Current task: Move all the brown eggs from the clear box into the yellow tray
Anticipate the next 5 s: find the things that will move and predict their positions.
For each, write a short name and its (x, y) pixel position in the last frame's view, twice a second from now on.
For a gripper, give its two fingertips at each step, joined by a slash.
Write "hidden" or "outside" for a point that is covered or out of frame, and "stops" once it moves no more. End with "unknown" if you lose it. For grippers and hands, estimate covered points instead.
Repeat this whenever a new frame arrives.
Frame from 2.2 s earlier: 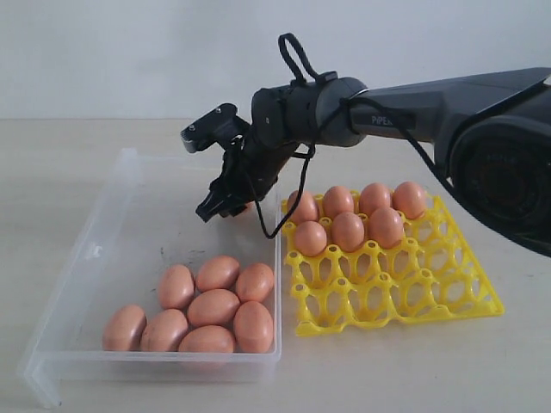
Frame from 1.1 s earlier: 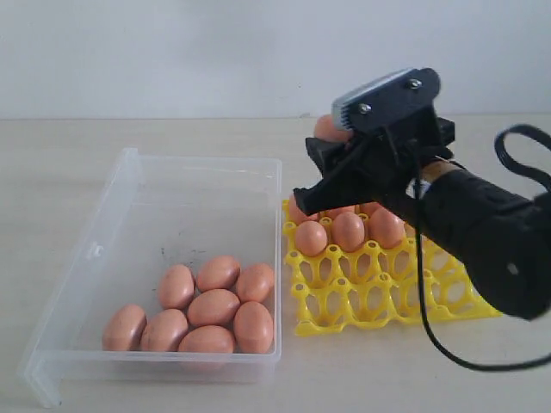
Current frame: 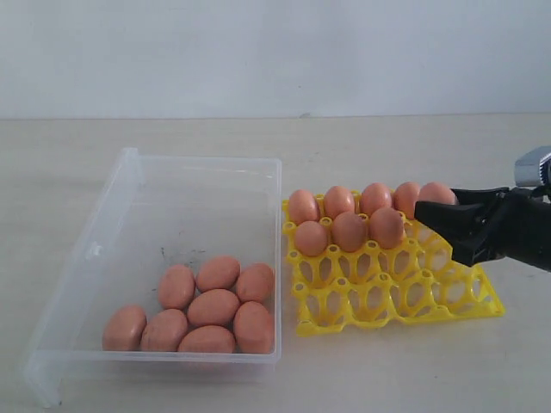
brown egg: (437, 201) (430, 208) (420, 204) (406, 199) (408, 201) (411, 210) (415, 219) (417, 225) stops
robot's right gripper: (418, 208)/(438, 196) (413, 212)/(432, 202) (404, 213)/(423, 201) (389, 203)/(408, 192) (391, 206)/(411, 197) (392, 214)/(420, 203) (393, 165)/(404, 160) (262, 199)/(262, 199) (220, 161)/(220, 161) (294, 257)/(294, 257) (216, 269)/(221, 235)

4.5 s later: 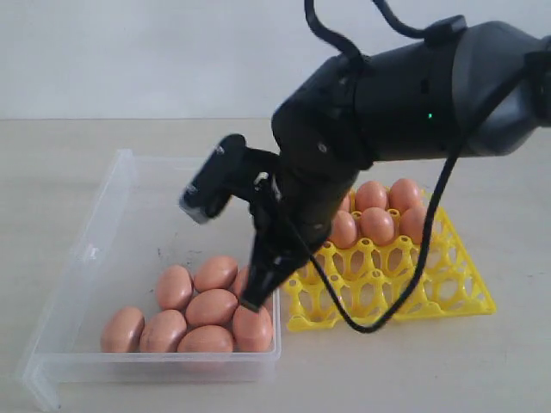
brown egg: (215, 274) (215, 274) hidden hidden hidden (328, 155) (350, 195) (337, 236) (311, 248) (291, 244) (294, 241)
brown egg: (174, 288) (174, 288) (174, 288) (174, 288) (166, 293) stops
robot's right gripper: (294, 257)/(294, 257) (216, 269)/(221, 235) (217, 293)/(214, 249) (210, 289)/(210, 257) (181, 231)/(198, 205) (280, 156)/(314, 135) (331, 199)/(353, 173) (312, 255)/(325, 230) (304, 255)/(315, 232) (273, 260)/(284, 236) (277, 254)/(291, 233)

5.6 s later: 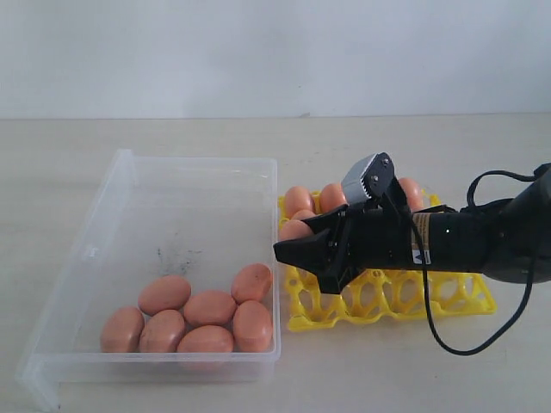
brown egg: (296, 238) (313, 262) (318, 263) stops
brown egg: (164, 294) (164, 294) (164, 294) (164, 294) (164, 294) (164, 294) (164, 294) (164, 294) hidden (160, 253) (145, 188)
robot's right gripper: (279, 249)/(294, 231) (278, 252)/(297, 233) (280, 219)/(300, 204) (240, 209)/(240, 209) (215, 157)/(215, 157) (283, 204)/(283, 204) (145, 301)/(147, 283) (146, 319)/(148, 272) (159, 330)/(160, 286) (139, 273)/(158, 240) (92, 198)/(126, 180)

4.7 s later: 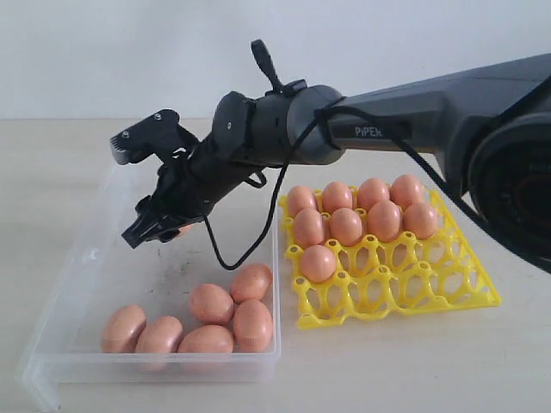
brown egg: (170, 220) (127, 166) hidden hidden hidden hidden hidden (312, 223) (389, 190) (369, 202) (371, 233)
robot's right gripper: (146, 235)/(173, 212) (95, 163)/(133, 150) (155, 161)/(190, 139) (269, 137)/(305, 118) (424, 166)/(464, 145) outside (373, 204)/(411, 184) (285, 275)/(320, 258) (384, 199)/(425, 183) (329, 214)/(365, 194) (348, 237)/(378, 226)

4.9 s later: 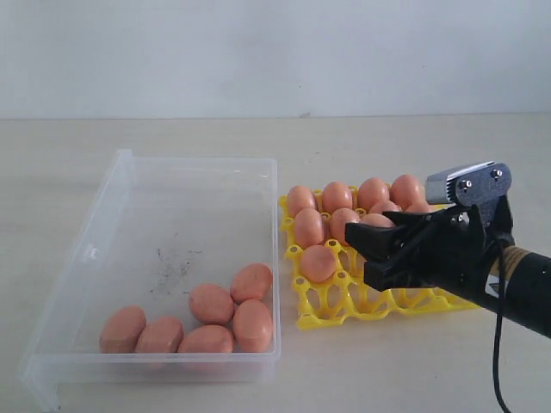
brown egg: (376, 232) (353, 236) (351, 241) (351, 250) (354, 255) stops
brown egg: (211, 304) (211, 304) (211, 304) (211, 304) (211, 304) (211, 304) (211, 304) (211, 304) (211, 304) (202, 300) (195, 245)
brown egg: (206, 344) (206, 344) (206, 344) (206, 344) (206, 344) (206, 344) (206, 344) (209, 344) (213, 345) (215, 345) (218, 345)
robot's right gripper: (349, 231)/(380, 220) (327, 236)/(354, 227) (328, 239)/(355, 232) (324, 240)/(357, 232) (335, 181)/(371, 173) (287, 184)/(287, 184) (320, 111)/(320, 111) (234, 249)/(234, 249) (187, 330)/(211, 280) (191, 329)/(209, 290) (142, 234)/(170, 204)

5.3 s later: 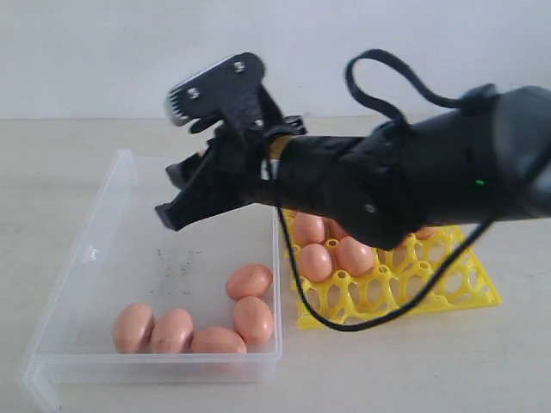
brown egg: (202, 170) (287, 193) (372, 215) (392, 228) (396, 238) (393, 242) (395, 249) stops
robot's right gripper: (180, 175)/(215, 151) (369, 170)/(407, 158) (368, 215)/(402, 203) (375, 225)/(409, 214) (369, 233)/(401, 222) (366, 235)/(409, 223) (386, 178)/(402, 173) (342, 181)/(342, 181) (268, 212)/(268, 212) (234, 286)/(235, 275) (250, 297)/(250, 258)

